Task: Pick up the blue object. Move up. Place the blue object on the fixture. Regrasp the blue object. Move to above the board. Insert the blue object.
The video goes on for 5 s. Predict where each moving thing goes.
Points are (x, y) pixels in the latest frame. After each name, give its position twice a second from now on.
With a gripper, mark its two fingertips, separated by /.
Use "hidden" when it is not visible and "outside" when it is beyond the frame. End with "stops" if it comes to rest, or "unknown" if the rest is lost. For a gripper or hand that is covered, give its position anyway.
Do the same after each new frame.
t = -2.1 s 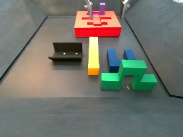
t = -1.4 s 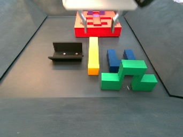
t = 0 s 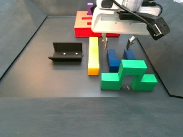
blue U-shaped block: (123, 61) (123, 61) (123, 61) (124, 61) (125, 61) (126, 60) (125, 60) (125, 60) (127, 55) (127, 48) (118, 39)
gripper: (105, 48)/(126, 49) (102, 48)/(123, 50) (102, 50)/(122, 51) (102, 53)/(122, 54) (102, 53)/(122, 54) (108, 54)/(117, 55) (107, 53)/(116, 53) (107, 53)/(116, 54) (108, 53)/(117, 53) (109, 43)/(118, 43) (98, 32)/(108, 32)

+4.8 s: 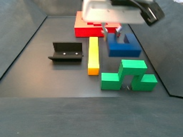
blue U-shaped block: (124, 45) (108, 30) (96, 29) (88, 29) (80, 31) (73, 35) (67, 40) (65, 43) stops
gripper: (104, 39)/(113, 39) (90, 24)/(100, 24) (80, 21)/(90, 22) (72, 21)/(83, 22) (66, 21)/(76, 22) (60, 26)/(69, 27) (54, 32)/(64, 33) (51, 35)/(60, 36) (47, 35)/(65, 36) (44, 36)/(65, 38) (44, 36)/(65, 37)

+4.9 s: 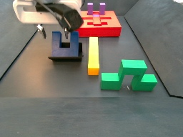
gripper: (44, 37)/(65, 37) (43, 34)/(63, 34) (42, 31)/(63, 30) (44, 33)/(64, 31) (44, 33)/(63, 31) (40, 32)/(61, 32) (44, 38)/(64, 38) (43, 42)/(63, 42) (47, 42)/(60, 42) (49, 42)/(58, 41) (49, 41)/(58, 41)

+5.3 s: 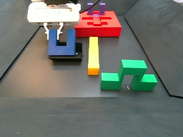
blue U-shaped block: (62, 42) (60, 30) (53, 1) hidden hidden hidden hidden hidden (95, 0) (94, 1) (96, 2)
gripper: (49, 40)/(58, 40) (46, 28)/(56, 28) outside outside outside outside outside outside outside outside outside

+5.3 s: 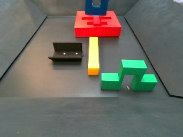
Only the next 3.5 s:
blue U-shaped block: (97, 3) (97, 9) (97, 8) (98, 10) (98, 12) (100, 12) (100, 14) (98, 15)
gripper: outside (84, 4)/(92, 5) (85, 4)/(93, 5) (85, 7)/(93, 7) (86, 8)/(93, 9) (88, 9)/(96, 10) (87, 10)/(94, 10) (86, 13)/(94, 13)

